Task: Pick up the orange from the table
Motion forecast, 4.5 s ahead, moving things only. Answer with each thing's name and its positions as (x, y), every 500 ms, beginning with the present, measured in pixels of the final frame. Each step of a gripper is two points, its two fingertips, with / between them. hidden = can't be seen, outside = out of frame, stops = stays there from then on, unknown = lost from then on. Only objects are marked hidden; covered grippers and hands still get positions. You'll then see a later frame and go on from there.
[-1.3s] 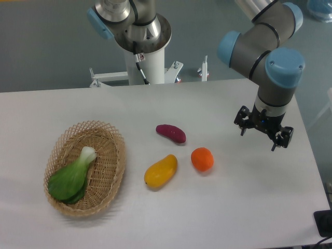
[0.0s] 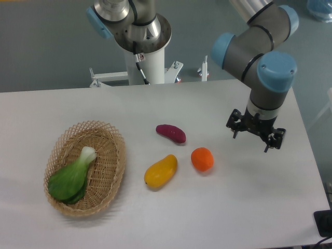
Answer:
orange: (202, 159) (202, 159) (202, 159) (202, 159) (202, 160) (205, 161) (217, 162) (231, 160) (244, 157) (246, 154)
gripper: (268, 149)/(239, 136) (241, 147)/(213, 139) (221, 147)/(194, 141) (216, 154)/(189, 150) (214, 154)/(188, 152) (211, 157)/(194, 157) (224, 157)/(206, 155) (245, 159)/(226, 157) (258, 154)/(238, 150) (259, 152)/(239, 145)

